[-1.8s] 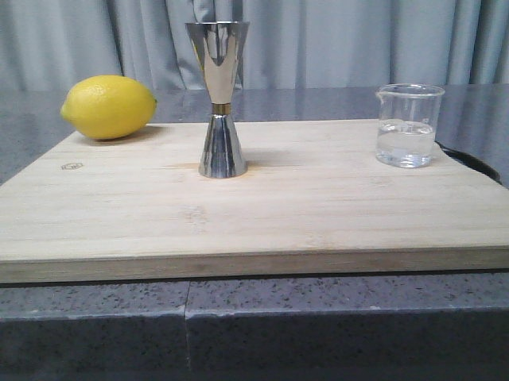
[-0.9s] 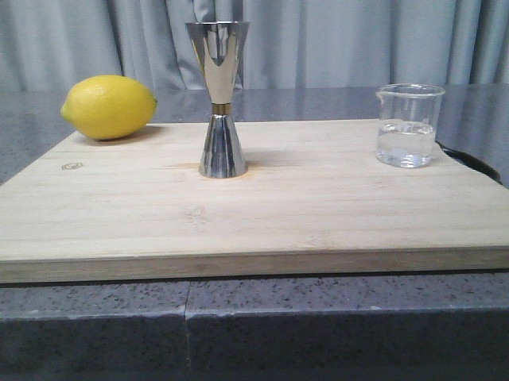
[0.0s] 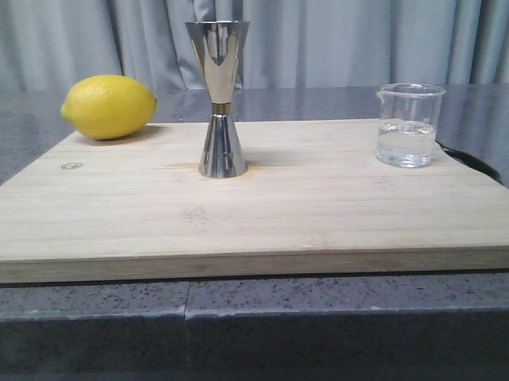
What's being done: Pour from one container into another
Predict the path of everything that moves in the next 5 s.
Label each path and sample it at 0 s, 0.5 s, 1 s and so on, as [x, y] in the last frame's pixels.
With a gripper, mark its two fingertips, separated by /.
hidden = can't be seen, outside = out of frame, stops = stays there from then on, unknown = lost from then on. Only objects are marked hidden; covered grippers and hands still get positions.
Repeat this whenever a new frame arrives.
robot's left gripper: outside outside outside outside outside outside outside outside [106, 69]/[114, 65] [195, 95]/[211, 100] [246, 115]/[264, 122]

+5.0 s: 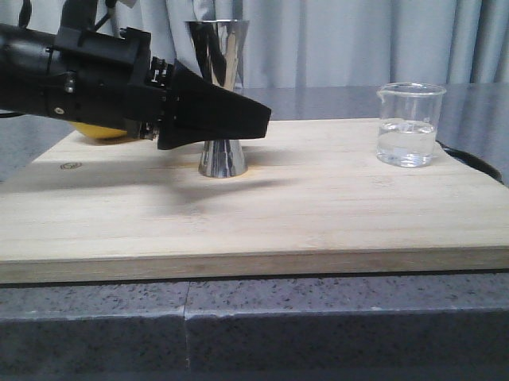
steel double-cone jigger: [220, 99] [220, 100] [222, 68] [221, 43] [213, 51] [205, 58] stops
robot's left gripper: [246, 115]/[264, 122] [256, 109]/[261, 111] [262, 73]/[268, 74] [255, 34]/[261, 33] [246, 55]/[251, 56] stops
robot's right gripper: outside outside outside outside outside [400, 27]/[472, 14] [377, 67]/[451, 50] [371, 119]/[444, 100] [352, 147]/[420, 128] [366, 146]/[412, 134] [361, 135]/[408, 125]

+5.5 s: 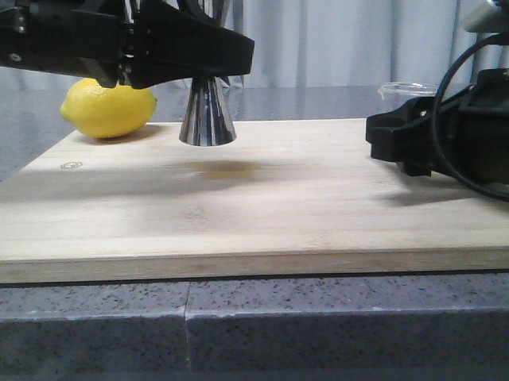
small clear glass beaker: [409, 125] [408, 73] [407, 21] hidden hidden hidden hidden hidden hidden hidden hidden
robot's right gripper: [361, 148]/[398, 139] [371, 132]/[409, 124] [365, 36]/[402, 26] outside outside outside outside outside outside outside outside

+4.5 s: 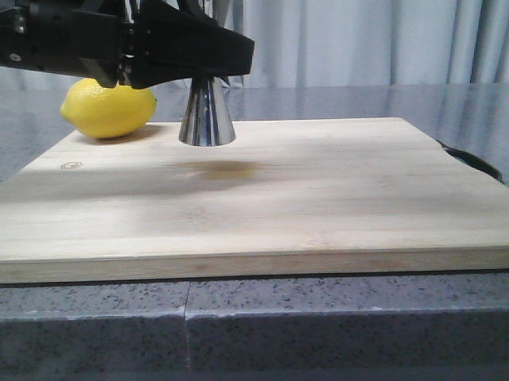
small clear glass beaker: hidden hidden hidden hidden hidden hidden hidden hidden [386, 49] [383, 73] [379, 97]
robot's right gripper: outside outside outside outside outside outside outside [372, 18]/[405, 11] [344, 92]/[372, 83] [338, 128]/[364, 117] [343, 125]/[387, 109]

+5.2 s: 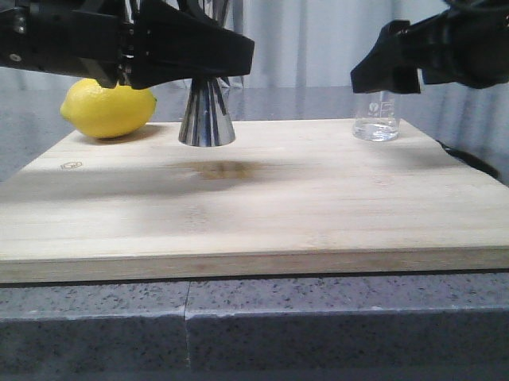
steel double-cone jigger: [205, 58] [205, 58] [205, 58] [205, 58] [205, 58] [207, 60] [218, 73] [229, 85] [218, 93] stops
robot's left gripper: [246, 55]/[251, 56] [246, 55]/[251, 56] [246, 55]/[251, 56] [246, 55]/[251, 56] [246, 55]/[251, 56] [246, 56]/[251, 56] [258, 65]/[263, 66] [263, 88]/[268, 90] [252, 96]/[258, 98] [253, 97]/[258, 99] [252, 101]/[258, 105]
robot's right gripper: [358, 94]/[408, 82] [485, 10]/outside outside stops

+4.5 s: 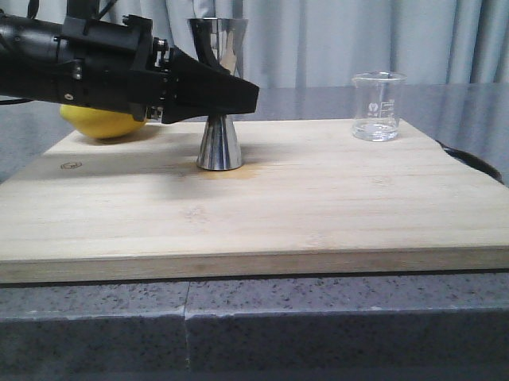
robot's left gripper: [253, 97]/[258, 99] [252, 101]/[258, 105] [237, 101]/[249, 109] [94, 50]/[111, 57] outside stops

